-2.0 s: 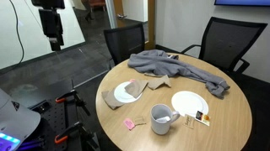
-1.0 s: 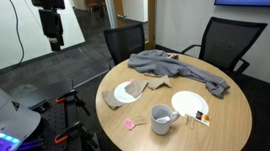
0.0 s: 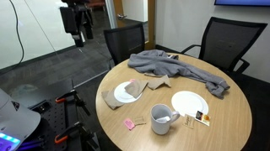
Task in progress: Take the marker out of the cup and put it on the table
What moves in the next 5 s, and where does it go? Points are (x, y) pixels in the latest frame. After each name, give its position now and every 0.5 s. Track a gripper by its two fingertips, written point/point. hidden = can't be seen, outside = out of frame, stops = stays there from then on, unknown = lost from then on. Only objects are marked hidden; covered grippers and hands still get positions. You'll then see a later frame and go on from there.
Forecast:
gripper: (82, 47)/(91, 39) (100, 50)/(112, 40) (110, 59)/(128, 48) (114, 69)/(137, 59) (122, 80)/(150, 70) (137, 92)/(163, 82) (146, 101)/(168, 90) (148, 108)/(167, 97) (149, 110)/(168, 98) (150, 110)/(168, 101) (158, 112)/(171, 105)

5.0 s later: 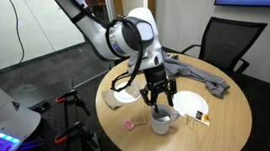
white marker with black cap: (161, 122) (161, 122) (161, 122) (161, 122) (161, 122) (162, 121) (161, 117) (166, 106) (170, 95) (166, 86) (158, 79)
gripper: (158, 112)/(171, 105) (163, 113)/(172, 108) (162, 116)/(170, 112) (162, 118)/(169, 114) (163, 120)/(169, 116) (165, 118)/(169, 117) (164, 112)/(168, 110) (167, 102)/(170, 100) (174, 86)/(177, 83) (173, 74)/(174, 72) (165, 65)/(164, 63)

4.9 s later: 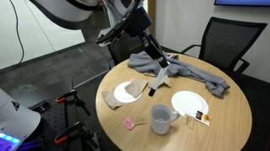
white marker with black cap: (159, 79) (148, 78) (140, 79) (146, 79) (144, 81) (143, 87) (142, 93) (143, 96) (145, 96) (149, 101) (151, 103)
gripper: (166, 66)/(166, 64) (155, 64)/(154, 63) (148, 67)/(147, 65) (155, 68)/(153, 67) (154, 70)/(153, 69) (151, 79)/(150, 77) (151, 85)/(150, 83) (152, 89)/(150, 87) (154, 89)/(152, 87) (158, 90)/(151, 83) (162, 80)/(152, 72)

